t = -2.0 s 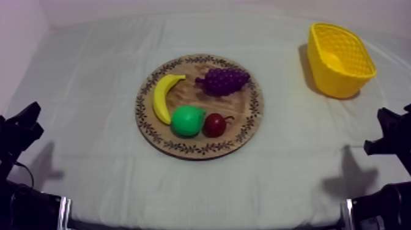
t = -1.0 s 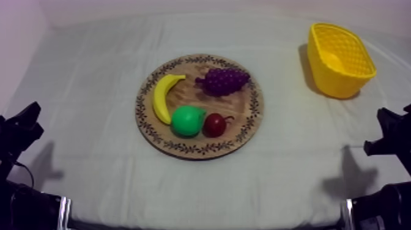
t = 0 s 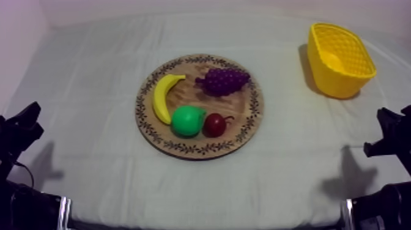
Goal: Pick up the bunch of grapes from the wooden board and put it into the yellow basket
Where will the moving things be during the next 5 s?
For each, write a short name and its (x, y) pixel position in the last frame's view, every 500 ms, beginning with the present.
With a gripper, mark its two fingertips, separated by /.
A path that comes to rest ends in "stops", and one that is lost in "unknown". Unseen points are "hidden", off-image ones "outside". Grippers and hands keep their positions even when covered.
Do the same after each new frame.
robot's right gripper: (384, 117)/(385, 117) (384, 117)/(385, 117) (382, 117)/(382, 117) (388, 94)/(389, 94) (387, 64)/(387, 63) (364, 43)/(364, 42) (338, 17)/(338, 17) outside outside (247, 15)/(247, 14) (240, 33)/(240, 33)

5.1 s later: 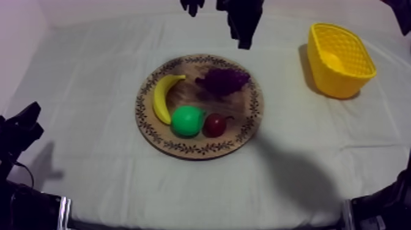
purple bunch of grapes: (223, 82) (223, 82) (223, 82) (223, 82) (223, 80) (223, 70) (246, 26) (287, 22) (327, 18) (358, 19) (349, 42)
robot's right gripper: (240, 35)/(240, 34) (233, 48)/(240, 24) (229, 65)/(237, 35) (227, 84)/(232, 56) (226, 95)/(230, 70) (226, 83)/(230, 64) (244, 42)/(254, 22) (290, 2)/outside outside (347, 24)/(369, 23) (341, 46)/(361, 43)

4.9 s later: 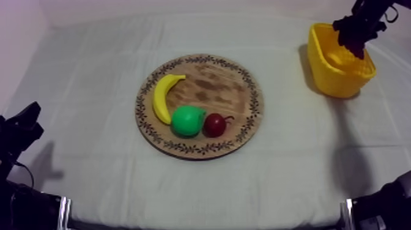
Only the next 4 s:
purple bunch of grapes: (351, 38) (339, 57) (338, 60) (330, 57) (327, 55) stops
robot's right gripper: (342, 43)/(363, 41) (333, 51)/(356, 48) (337, 40)/(364, 36) (362, 25)/(381, 23) (381, 43)/(397, 42) (386, 80)/(399, 78) (381, 119)/(390, 117) (381, 124)/(382, 124) (384, 119)/(385, 119)

